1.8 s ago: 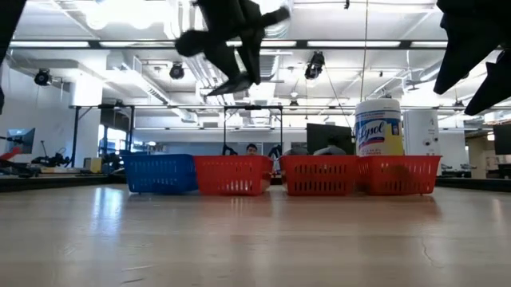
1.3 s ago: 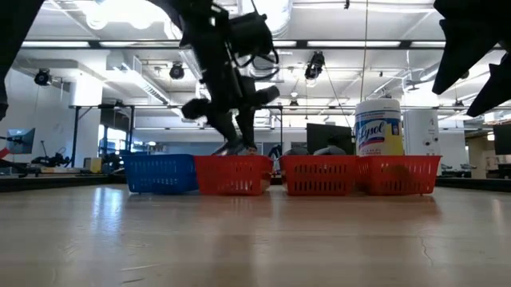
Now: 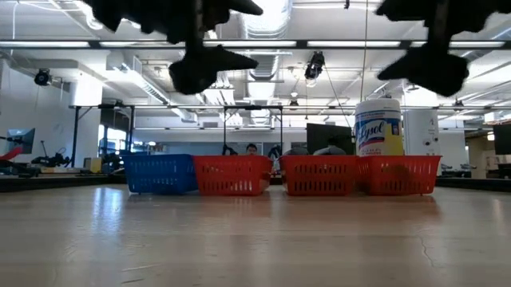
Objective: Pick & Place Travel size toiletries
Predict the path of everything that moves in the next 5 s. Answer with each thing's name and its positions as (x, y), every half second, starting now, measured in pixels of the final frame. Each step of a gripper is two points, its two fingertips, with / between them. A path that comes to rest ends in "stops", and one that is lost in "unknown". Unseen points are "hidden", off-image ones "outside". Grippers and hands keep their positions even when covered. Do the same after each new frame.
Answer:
robot's left gripper: (259, 65)/(266, 17) (193, 54)/(186, 14) (151, 75)/(145, 45) (137, 101)/(135, 73) (135, 122)/(134, 95) (136, 88)/(130, 58) (135, 90)/(129, 59) (137, 94)/(134, 67) stops
robot's right gripper: (380, 20)/(381, 78) (317, 39)/(326, 71) (341, 37)/(346, 59) (373, 89)/(379, 109) (383, 124)/(393, 147) (383, 95)/(390, 126) (392, 57)/(391, 96) (389, 69)/(391, 102) (389, 71)/(391, 100) stops

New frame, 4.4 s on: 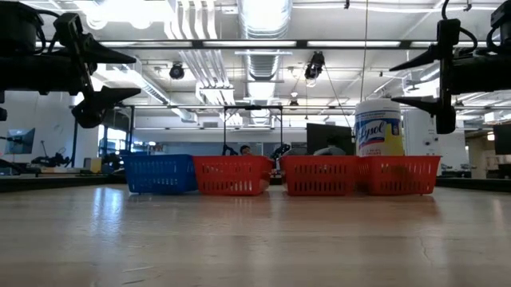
robot's left gripper: (137, 94)/(134, 67) (137, 94)/(134, 67) (137, 94)/(134, 67) (137, 98)/(137, 72) (137, 99)/(137, 74) (137, 96)/(136, 70) (129, 84)/(117, 49) (127, 82)/(114, 46) (127, 81)/(114, 45) (131, 84)/(114, 64) (132, 83)/(115, 67)
robot's right gripper: (389, 73)/(391, 99) (389, 74)/(391, 97) (389, 72)/(391, 99) (389, 71)/(392, 103) (389, 70)/(392, 104) (389, 73)/(392, 102) (389, 75)/(392, 101) (389, 73)/(391, 96) (389, 74)/(390, 98) (388, 76)/(391, 96) (396, 92)/(385, 102)

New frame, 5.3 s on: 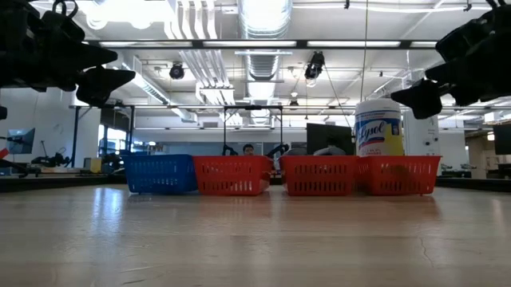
robot's right gripper: (425, 74)/(392, 95) (406, 85)/(388, 102) (428, 50)/(402, 69) (433, 43)/(408, 60) (435, 41)/(408, 60) (444, 38)/(409, 55) (450, 34)/(407, 61) (417, 53)/(394, 75) (416, 56)/(394, 75) (414, 55)/(395, 72) (406, 65)/(400, 70)

